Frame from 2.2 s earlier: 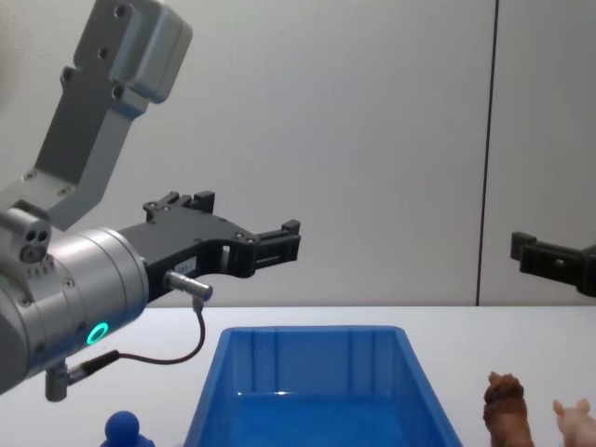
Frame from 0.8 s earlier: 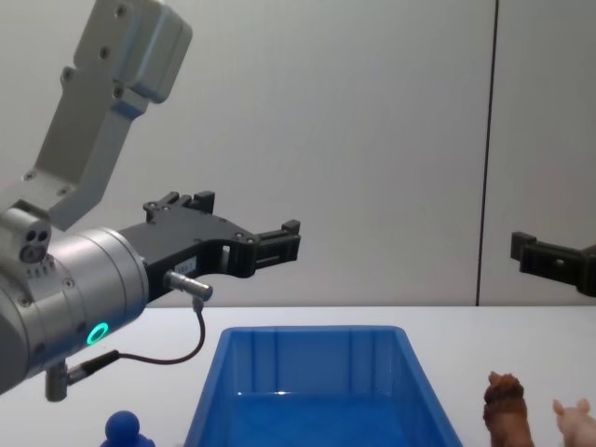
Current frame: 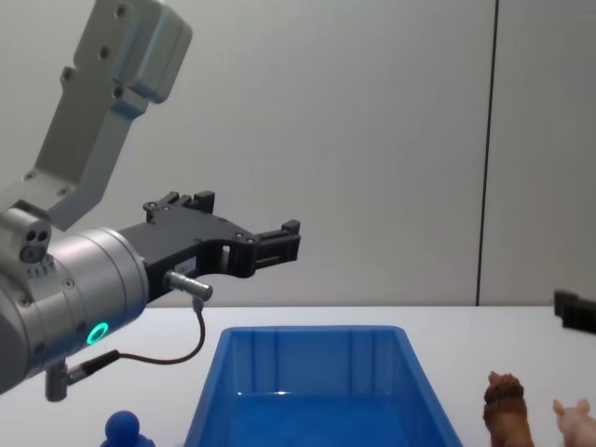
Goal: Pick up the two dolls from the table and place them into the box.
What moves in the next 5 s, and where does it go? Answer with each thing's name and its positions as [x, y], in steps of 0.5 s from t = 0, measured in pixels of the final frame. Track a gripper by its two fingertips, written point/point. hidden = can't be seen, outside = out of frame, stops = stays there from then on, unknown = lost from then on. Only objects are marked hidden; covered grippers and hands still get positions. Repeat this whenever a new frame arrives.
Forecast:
pink toy pig: [580, 430] [580, 430] [580, 430] [580, 430] [572, 393] [542, 324] [442, 286] [340, 355] [254, 441] stops
right gripper: [561, 303]/[594, 291] [580, 375]/[594, 363] [584, 433]/[594, 421] [579, 445]/[594, 437] [565, 402]/[594, 393] [531, 327]/[571, 318] [431, 287]/[469, 278] [382, 296]/[440, 285] [370, 312]/[455, 298] [449, 322]/[540, 310] [492, 369]/[588, 354]

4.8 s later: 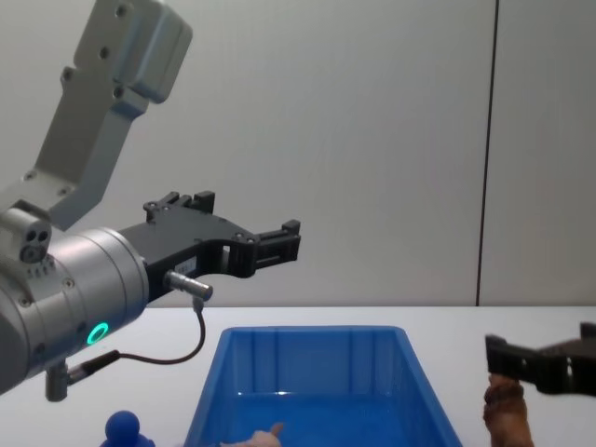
brown toy lion: [507, 415] [507, 415] [507, 415] [506, 416] [494, 405] [448, 341] [390, 325] [328, 430] stops
left gripper: [206, 201]/[292, 233] [206, 201]/[292, 233] [206, 201]/[292, 233] [206, 201]/[292, 233] [206, 201]/[292, 233] [206, 201]/[292, 233] [206, 201]/[292, 233] [206, 201]/[292, 233] [206, 201]/[292, 233] [189, 210]/[275, 240] [145, 231]/[233, 258]
right gripper: [493, 348]/[588, 334] [491, 410]/[588, 392] [472, 434]/[564, 418] [479, 445]/[545, 442] [489, 434]/[531, 427] [444, 369]/[483, 360] [390, 316]/[432, 306] [344, 318]/[414, 305] [390, 317]/[477, 304] [452, 309]/[544, 296] [479, 305]/[573, 293]

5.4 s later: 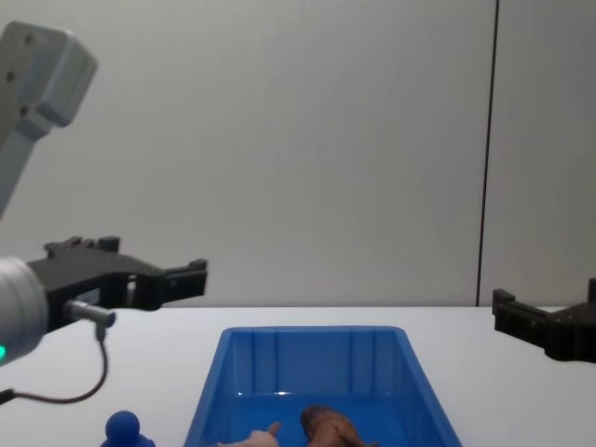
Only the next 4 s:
blue toy figure: [126, 436] [126, 436] [124, 437] [122, 438] [119, 439] [119, 431] [134, 348] [199, 274] [342, 386]
left gripper: [111, 248]/[199, 273] [83, 298]/[171, 320] [83, 344]/[159, 362] [91, 388]/[152, 402] [99, 432]/[145, 442] [101, 423]/[140, 430] [119, 334]/[153, 341] [185, 259]/[216, 265] [260, 219]/[309, 233]

